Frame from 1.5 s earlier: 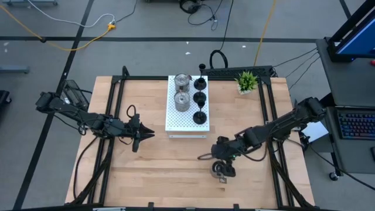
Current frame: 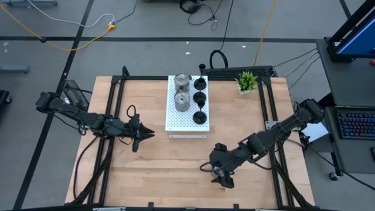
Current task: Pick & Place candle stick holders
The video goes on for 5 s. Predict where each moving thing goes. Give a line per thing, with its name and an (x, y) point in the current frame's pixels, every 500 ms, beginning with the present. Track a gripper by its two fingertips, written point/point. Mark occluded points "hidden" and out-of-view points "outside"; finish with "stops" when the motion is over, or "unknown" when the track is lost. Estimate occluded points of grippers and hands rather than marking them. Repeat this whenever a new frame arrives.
robot's right gripper: (211, 182)/(209, 164) (211, 182)/(210, 164) (215, 184)/(212, 166) (220, 181)/(219, 164) (219, 176)/(218, 158) (220, 177)/(217, 160) (220, 179)/(217, 161) (221, 178)/(219, 161) (221, 177)/(219, 160) (220, 177)/(217, 160) (219, 177)/(215, 160)

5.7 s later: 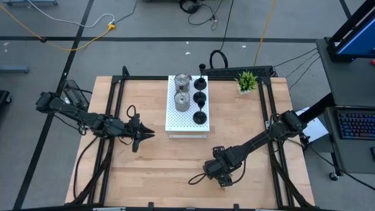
clear glass candle holder: (218, 175) (218, 175) (218, 175) (218, 175) (218, 175) (218, 175) (217, 174) (213, 170) (205, 167) (199, 166) (194, 165)
robot's left gripper: (155, 133)/(155, 136) (155, 133)/(155, 136) (155, 133)/(155, 136) (155, 133)/(155, 136) (155, 133)/(155, 136) (155, 133)/(155, 136) (155, 133)/(155, 136) (155, 132)/(155, 135) (156, 131)/(156, 133) (157, 131)/(156, 134) (169, 147)/(169, 151)
robot's right gripper: (220, 179)/(217, 162) (221, 178)/(218, 162) (220, 178)/(218, 162) (220, 178)/(217, 162) (220, 178)/(216, 162) (219, 176)/(216, 162) (218, 175)/(215, 161) (216, 174)/(213, 159) (206, 173)/(205, 157) (198, 169)/(198, 153) (190, 170)/(190, 153)

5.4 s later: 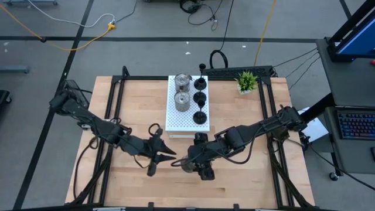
robot's left gripper: (177, 154)/(176, 158) (180, 153)/(179, 166) (181, 153)/(179, 169) (181, 150)/(180, 168) (190, 154)/(188, 171) (194, 155)/(192, 171) (190, 164)/(186, 178) (189, 166)/(184, 180) (190, 166)/(186, 179) (191, 163)/(188, 174) (190, 161)/(188, 173)
robot's right gripper: (193, 170)/(192, 153) (195, 168)/(193, 152) (195, 168)/(192, 152) (193, 170)/(190, 153) (193, 171)/(190, 154) (192, 170)/(188, 154) (188, 167)/(185, 151) stops

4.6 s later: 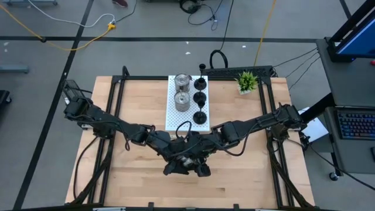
clear glass candle holder: (187, 162) (187, 161) (187, 161) (187, 160) (185, 148) (180, 130) (177, 120) (178, 118) (181, 117) (183, 116) (184, 118)
robot's left gripper: (191, 163)/(188, 174) (191, 160)/(189, 172) (190, 157)/(189, 170) (188, 157)/(188, 171) (187, 149)/(190, 164) (178, 126)/(188, 137) (177, 117)/(188, 126) (175, 114)/(187, 120) (180, 114)/(192, 119) stops
robot's right gripper: (187, 168)/(184, 151) (187, 166)/(184, 148) (188, 163)/(186, 146) (187, 157)/(186, 139) (193, 146)/(194, 128) (213, 143)/(218, 127) (232, 145)/(237, 136) (238, 143)/(238, 142) (237, 140)/(237, 140) stops

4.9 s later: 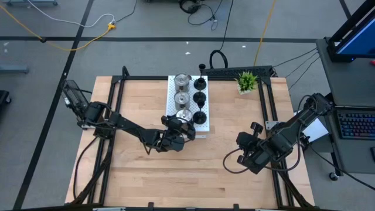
robot's left gripper: (181, 112)/(195, 119) (179, 112)/(193, 118) (180, 111)/(193, 118) (178, 106)/(191, 114) (176, 99)/(190, 108) (159, 91)/(172, 105) (148, 102)/(156, 116) (156, 123)/(161, 137) (161, 109)/(170, 120) (162, 102)/(171, 113) (160, 102)/(168, 114)

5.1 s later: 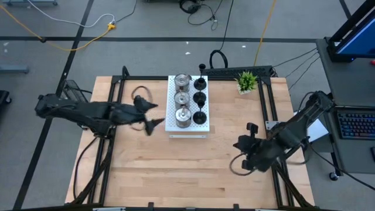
robot's left gripper: (159, 105)/(166, 117) (153, 137)/(144, 155) (153, 143)/(144, 160) (142, 128)/(136, 144) (150, 126)/(146, 141) (153, 117)/(150, 131) (153, 111)/(150, 124) (149, 110)/(147, 124) (144, 114)/(141, 128) (148, 116)/(145, 129) (148, 115)/(146, 127)
robot's right gripper: (233, 145)/(233, 145) (240, 146)/(240, 146) (242, 145)/(242, 145) (251, 136)/(251, 136) (243, 132)/(243, 132) (246, 118)/(246, 118) (244, 123)/(244, 123) (241, 124)/(241, 124) (241, 124)/(241, 124) (242, 123)/(242, 123) (242, 133)/(242, 133)

